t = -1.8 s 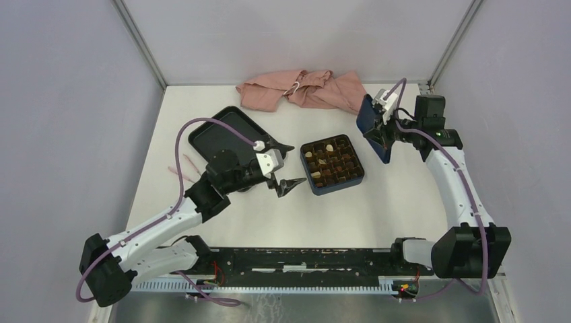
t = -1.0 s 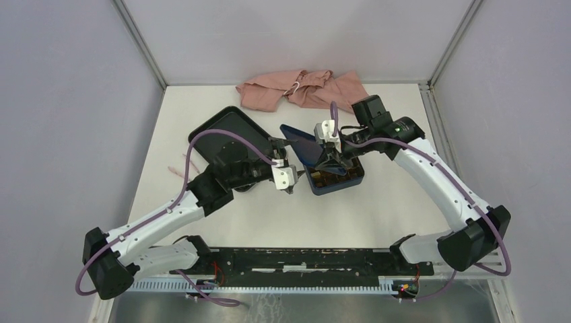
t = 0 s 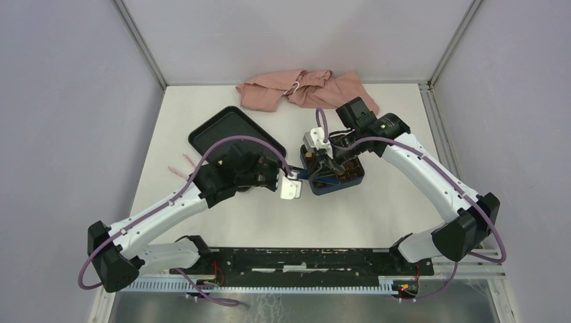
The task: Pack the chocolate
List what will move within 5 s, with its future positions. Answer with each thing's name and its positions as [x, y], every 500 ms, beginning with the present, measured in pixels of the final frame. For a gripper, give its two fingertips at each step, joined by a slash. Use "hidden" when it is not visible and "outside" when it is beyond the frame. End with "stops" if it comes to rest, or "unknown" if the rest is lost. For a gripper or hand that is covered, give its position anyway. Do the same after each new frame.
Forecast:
dark blue tin lid: [309, 173] [311, 175] [300, 167] [304, 148] [309, 145] [313, 143] [318, 143] [323, 149] [328, 153] [332, 156] [333, 157]
robot's left gripper: [293, 169]/[293, 171] [288, 171]/[288, 174] [285, 163]/[286, 164] [286, 145]/[287, 145] [293, 141]/[293, 141] [295, 138]/[295, 138] [274, 131]/[287, 133] [256, 147]/[274, 149] [265, 153]/[280, 154] [277, 167]/[287, 167] [292, 174]/[300, 174]
robot's right gripper: [306, 177]/[306, 177] [314, 165]/[308, 139] [339, 153]/[338, 126] [339, 157]/[341, 135] [331, 149]/[334, 135] [329, 144]/[329, 142] [333, 141]/[333, 141] [338, 147]/[339, 147] [338, 156]/[338, 155] [343, 158]/[344, 158] [345, 158]/[346, 159]

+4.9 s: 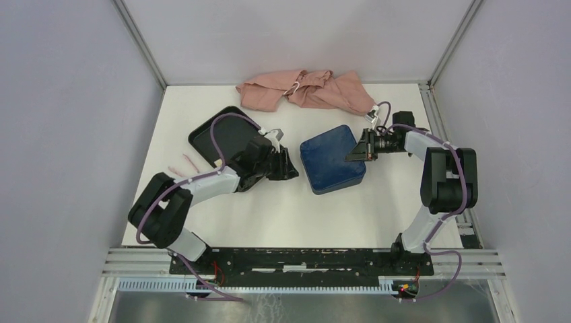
dark blue tin lid: [333, 157] [333, 158] [332, 158] [337, 158] [343, 157] stops
blue tin box of chocolates: [333, 165] [333, 165] [333, 165] [338, 164] [343, 163] stops
robot's left gripper: [290, 174]/[298, 174] [297, 176]/[304, 176] [299, 173]/[306, 173] [300, 173]/[307, 173] [303, 172]/[310, 172] [308, 173]/[314, 173] [314, 175]/[320, 175] stops
robot's right gripper: [345, 158]/[346, 159] [345, 159]/[348, 159] [347, 153]/[352, 154] [354, 150]/[362, 148] [359, 149]/[370, 146] [368, 143]/[376, 140] [380, 147]/[381, 146] [370, 151]/[371, 150] [371, 149]/[376, 147] [359, 167]/[366, 143] [340, 192]/[340, 192]

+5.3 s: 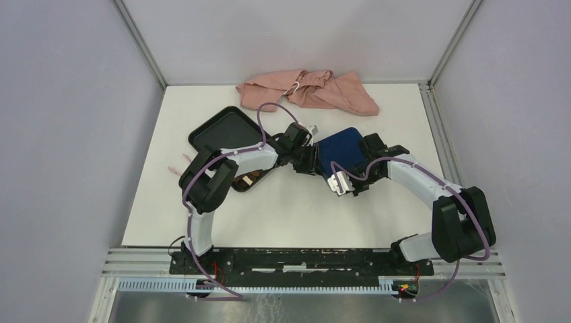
dark blue tin lid: [345, 157] [344, 155] [343, 154] [344, 154] [346, 153] [347, 152] [348, 152] [349, 152] [351, 151] [355, 150] [359, 150]
blue tin box of chocolates: [345, 161] [344, 160] [343, 159] [344, 158] [346, 157] [347, 155] [348, 155] [349, 155] [351, 155] [355, 154] [359, 153]
robot's left gripper: [316, 174]/[322, 174] [317, 172]/[323, 173] [311, 172]/[316, 172] [312, 167]/[315, 167] [319, 159]/[322, 159] [313, 164]/[317, 164] [320, 159]/[323, 159] [323, 163]/[328, 163] [326, 161]/[331, 160] [330, 157]/[334, 157] [333, 155]/[337, 155]
robot's right gripper: [341, 190]/[341, 190] [344, 184]/[344, 184] [344, 181]/[344, 181] [344, 181]/[344, 181] [344, 181]/[344, 180] [349, 178]/[349, 178] [353, 179]/[353, 179] [354, 180]/[354, 179] [353, 179]/[353, 179] [358, 167]/[358, 166] [377, 153]/[377, 153]

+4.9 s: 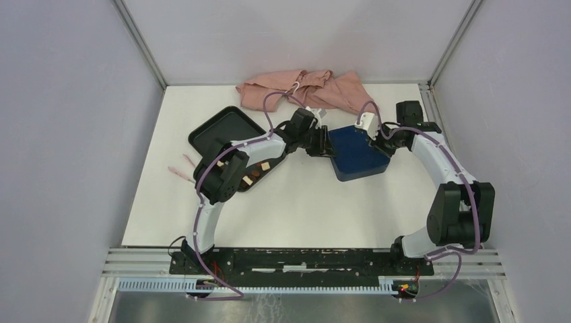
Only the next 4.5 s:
dark blue tin lid: [359, 150] [362, 149] [363, 148] [364, 148] [363, 148] [351, 154] [339, 165] [335, 177] stops
blue tin box of chocolates: [359, 153] [362, 152] [363, 152] [364, 152] [363, 152] [351, 158] [339, 170] [335, 180] stops
robot's left gripper: [333, 156]/[337, 155] [335, 154]/[340, 154] [337, 154]/[341, 154] [338, 154]/[342, 153] [325, 130]/[332, 129] [314, 131]/[319, 130] [284, 119]/[292, 119] [234, 118]/[258, 120] [220, 121]/[245, 124] [220, 127]/[245, 130]
robot's right gripper: [374, 149]/[374, 149] [385, 152]/[385, 152] [378, 119]/[378, 119] [377, 124]/[377, 124] [395, 121]/[395, 120] [371, 132]/[371, 132] [336, 144]/[337, 140] [378, 87]/[403, 68] [381, 79]/[408, 66] [378, 84]/[404, 70]

